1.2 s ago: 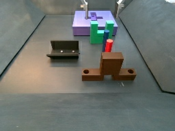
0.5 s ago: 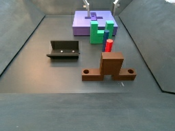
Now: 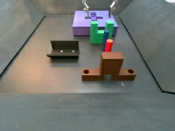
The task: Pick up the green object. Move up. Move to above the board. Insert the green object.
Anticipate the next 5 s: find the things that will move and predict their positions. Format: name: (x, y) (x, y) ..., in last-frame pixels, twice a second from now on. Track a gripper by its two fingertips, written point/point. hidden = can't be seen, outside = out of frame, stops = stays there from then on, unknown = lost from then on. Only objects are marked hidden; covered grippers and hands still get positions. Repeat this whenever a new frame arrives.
green U-shaped block: (101, 33) (101, 33) (101, 33) (100, 32) (101, 32) (100, 32) (100, 28) (101, 17) (102, 1) hidden hidden
gripper: (88, 17)/(108, 17) (81, 19)/(99, 18) (82, 26)/(100, 25) (87, 27)/(95, 26) (88, 27)/(96, 26) (88, 26)/(96, 26) (86, 27)/(94, 26) (86, 11)/(95, 10) outside outside outside

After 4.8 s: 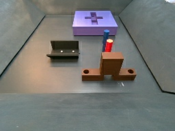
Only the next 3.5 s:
green U-shaped block: hidden hidden (94, 1) (95, 5) (92, 5) (92, 9) (93, 9) (94, 10)
gripper: outside outside outside outside outside (82, 1)/(88, 1) (83, 1)/(90, 1) (84, 4)/(91, 4)

